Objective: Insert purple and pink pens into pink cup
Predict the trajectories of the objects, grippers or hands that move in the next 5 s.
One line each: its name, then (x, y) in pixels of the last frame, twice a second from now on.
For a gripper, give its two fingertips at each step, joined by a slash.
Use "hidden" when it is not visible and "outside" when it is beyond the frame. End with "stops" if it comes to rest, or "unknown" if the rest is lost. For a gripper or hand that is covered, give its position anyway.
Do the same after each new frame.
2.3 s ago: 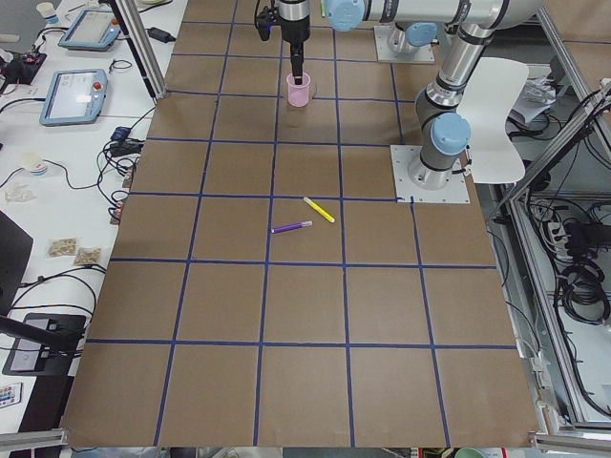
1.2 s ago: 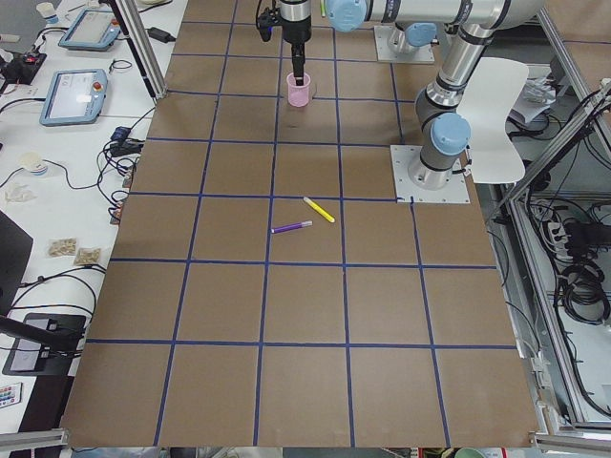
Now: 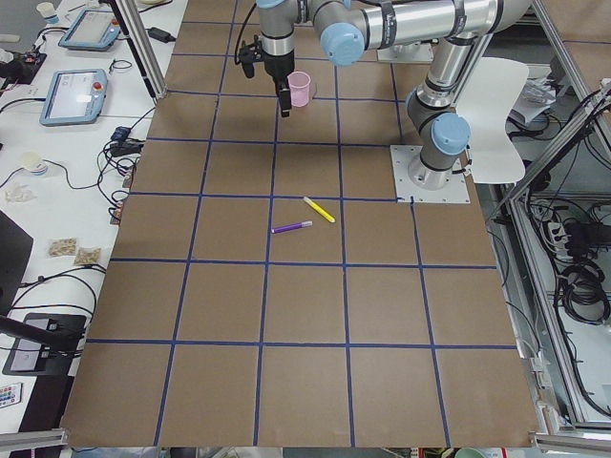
robot's left gripper: (285, 120)/(279, 99) (282, 185)/(273, 161) (280, 217)/(273, 193) (278, 230)/(271, 207) (277, 237)/(269, 214) (278, 239)/(271, 216) (279, 240)/(273, 218) (278, 237)/(275, 224) (278, 236)/(275, 226) (279, 234)/(277, 229) (273, 233)/(272, 229)
robot's right gripper: outside outside outside outside (303, 10)/(286, 9) (303, 14)/(288, 13) (301, 14)/(290, 14) (299, 13)/(295, 13) outside outside outside

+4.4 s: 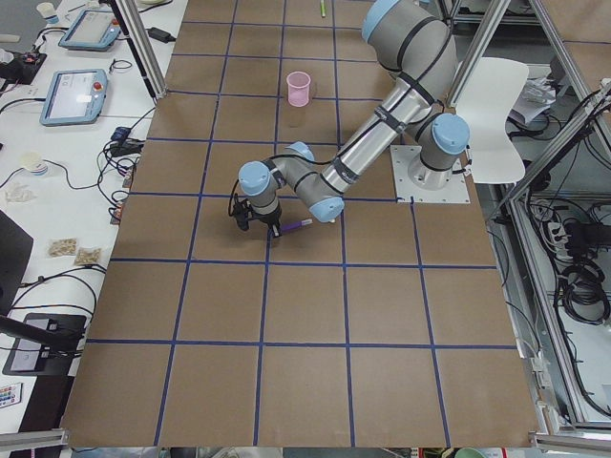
purple pen: (292, 226) (290, 225) (283, 210) (275, 194) (268, 171) (262, 141) (261, 139) (262, 120) (265, 92) (269, 69) (279, 71)
pink pen: hidden hidden hidden hidden (293, 52) hidden hidden hidden hidden (300, 84) (300, 84)
robot's left gripper: (278, 234)/(277, 229) (275, 233)/(274, 229) (264, 229)/(263, 225) (256, 208)/(255, 204) (250, 171)/(249, 166) (248, 148)/(246, 144) (248, 147)/(246, 143) (241, 126)/(239, 122) (248, 85)/(246, 82) (257, 72)/(255, 69) (266, 71)/(264, 68)
robot's right gripper: outside outside (283, 6)/(279, 6) (294, 30)/(290, 29) (301, 51)/(297, 50) (303, 62)/(299, 62) (305, 63)/(296, 62) (302, 41)/(280, 35) (296, 1)/outside outside outside

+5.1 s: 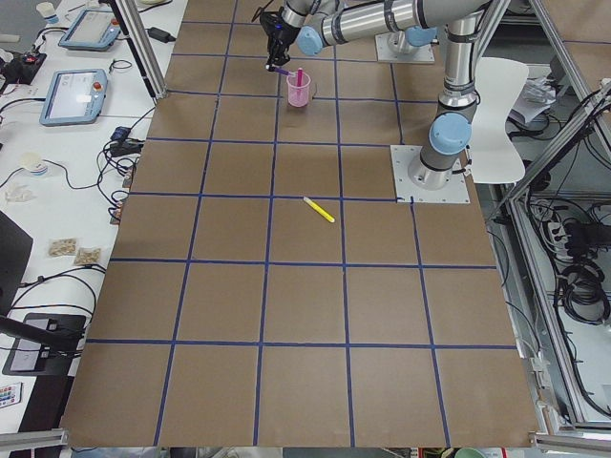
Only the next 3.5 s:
purple pen: (282, 72) (287, 74) (291, 77) (292, 79) (294, 82) (297, 87) stops
robot's left gripper: (269, 72)/(267, 69) (276, 75)/(275, 72) (279, 78)/(278, 75) (283, 80)/(281, 77) (285, 80)/(283, 76) (288, 80)/(281, 66) (274, 79)/(268, 65) (265, 87)/(264, 71)

